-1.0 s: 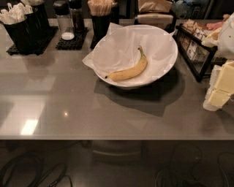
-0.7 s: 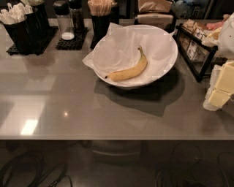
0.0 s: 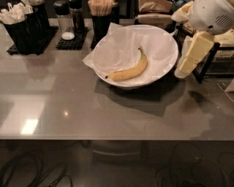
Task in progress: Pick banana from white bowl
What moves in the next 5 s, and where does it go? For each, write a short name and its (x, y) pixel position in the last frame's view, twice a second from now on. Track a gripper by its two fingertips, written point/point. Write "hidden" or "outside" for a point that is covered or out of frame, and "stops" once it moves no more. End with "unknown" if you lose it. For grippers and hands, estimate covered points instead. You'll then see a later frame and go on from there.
robot gripper: (179, 75)/(173, 18) (166, 63)/(159, 8) (158, 66)/(152, 14) (147, 71)/(137, 26) (141, 74)/(130, 33) (137, 78)/(129, 39) (132, 81)/(125, 47) (129, 80)/(122, 54) (128, 82)/(119, 55) (126, 84)/(118, 60) (126, 84)/(117, 60)

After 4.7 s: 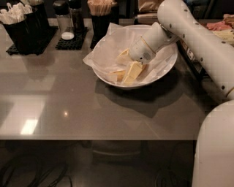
yellow banana: (132, 70) (132, 70) (132, 70) (132, 70) (132, 70) (132, 70) (132, 70) (132, 70) (132, 69) (131, 66) (130, 62)
robot gripper: (125, 84)/(117, 61) (126, 84)/(117, 59) (129, 80)/(120, 53) (131, 77)/(122, 48) (128, 79)/(120, 51) (125, 80)/(118, 58) (122, 81)/(116, 64) (121, 80)/(117, 67) (120, 78)/(119, 67) (123, 72)/(121, 62) (125, 66)/(123, 56)

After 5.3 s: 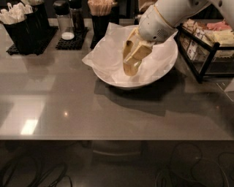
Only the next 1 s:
yellow banana: (130, 60) (135, 58) (139, 60)
robot gripper: (127, 62)/(125, 52) (132, 61)/(130, 49) (137, 65)/(136, 50)

